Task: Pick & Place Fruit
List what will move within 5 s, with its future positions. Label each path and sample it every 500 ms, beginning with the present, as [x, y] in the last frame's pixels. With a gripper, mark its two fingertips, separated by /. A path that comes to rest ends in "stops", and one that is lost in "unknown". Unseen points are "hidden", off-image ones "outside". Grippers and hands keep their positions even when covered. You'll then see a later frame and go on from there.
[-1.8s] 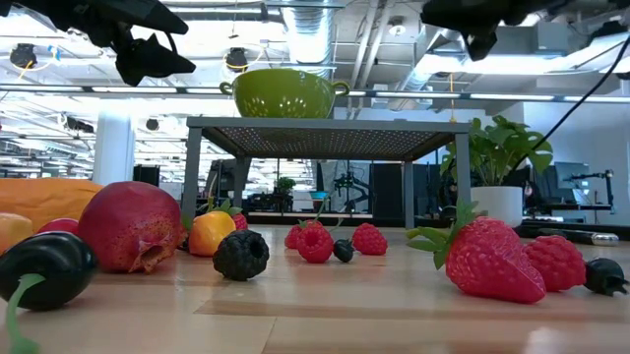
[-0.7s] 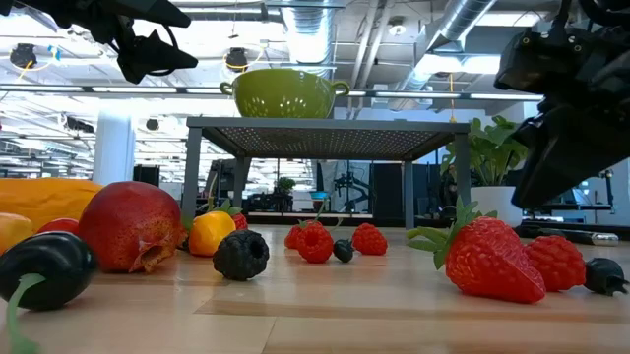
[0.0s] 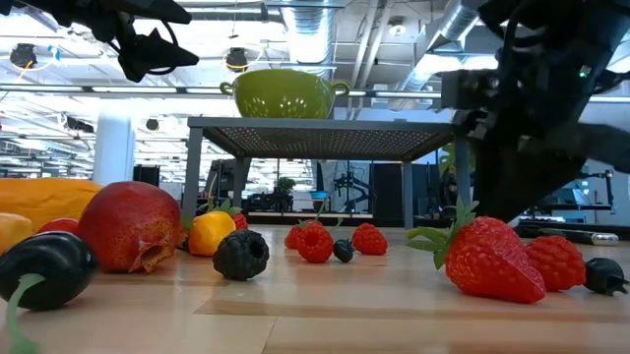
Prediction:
robot's left gripper: [199, 59]/[192, 20] [200, 57]/[193, 17] [200, 55]/[193, 16] [201, 54]/[194, 14] [201, 53]/[194, 12] [202, 50]/[195, 8] [203, 47]/[196, 5] stops
robot's right gripper: [485, 228]/[473, 218] [489, 250]/[477, 239] [512, 221]/[502, 212] [561, 204]/[558, 192] [573, 194]/[574, 191] [547, 200]/[548, 200] [551, 229]/[554, 225] [552, 249]/[553, 244] [551, 248]/[551, 245] [550, 243]/[550, 242] [508, 166]/[507, 167]

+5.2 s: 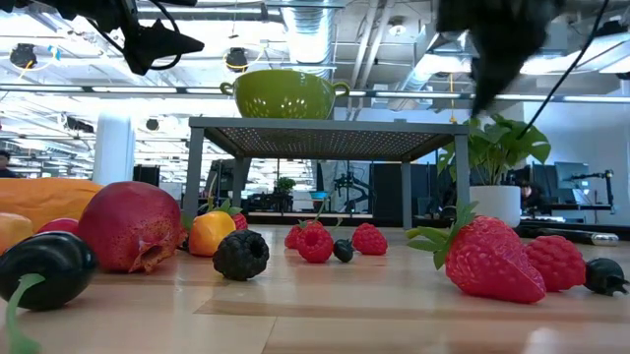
robot's left gripper: [204, 45]/[197, 2] [205, 42]/outside [206, 40]/outside [206, 38]/outside [206, 37]/outside [207, 36]/outside [207, 34]/outside [208, 31]/outside stops
robot's right gripper: [465, 109]/[463, 112] [343, 28]/[344, 32] [308, 74]/[310, 77] [305, 71]/[311, 80] [314, 48]/[320, 62] [394, 58]/[393, 70] [465, 101]/[463, 105] [597, 107]/[592, 113] outside/[621, 129] outside outside

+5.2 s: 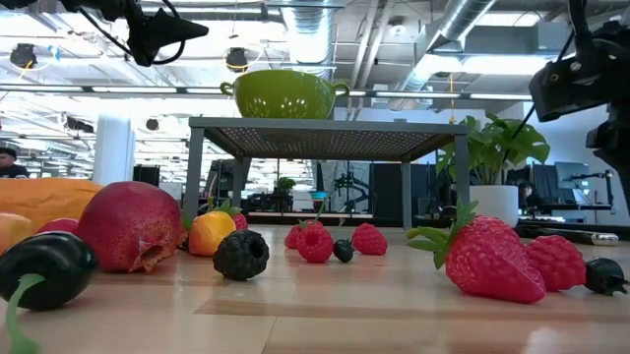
orange fruit: hidden hidden hidden hidden [481, 95] [415, 90] [348, 85] [308, 83] hidden hidden hidden
robot's right gripper: outside outside outside outside/[617, 202] [425, 36]/[414, 51] outside/[313, 8] [298, 49]/[301, 53] [307, 72]/[310, 76] [306, 70]/[311, 77] [307, 59]/[314, 70] [349, 30]/[350, 53]

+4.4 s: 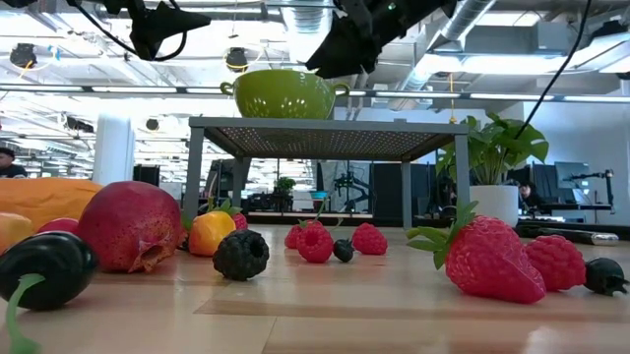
robot's right gripper: [308, 64]/[314, 74] [333, 36]/[335, 56] [465, 56]/[452, 83] [611, 111]/[581, 130] outside outside outside outside outside outside outside

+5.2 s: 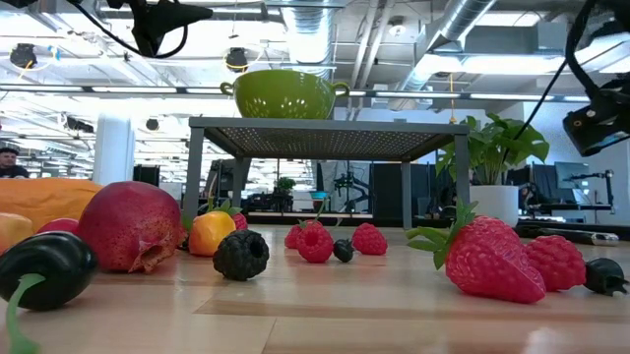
robot's right gripper: outside outside outside outside [596, 166]/[575, 178] [397, 47]/[388, 61] [305, 27]/[306, 36] [292, 79]/[294, 85] [292, 79]/[297, 89] [296, 46]/[299, 60] [365, 19]/[361, 37]

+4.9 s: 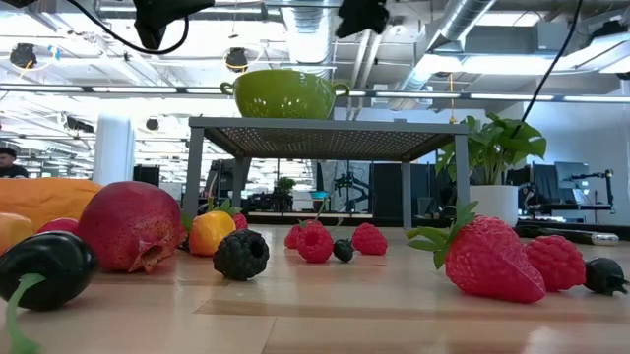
robot's right gripper: [344, 20]/[341, 37] [424, 23]/[418, 36] [452, 13]/[444, 23] [521, 63]/[511, 71] [572, 72]/[553, 86] [513, 176]/[497, 179] [482, 166]/[459, 175] [493, 256]/[459, 245] [497, 263]/[466, 252] [482, 259]/[470, 254] [474, 246]/[463, 243]

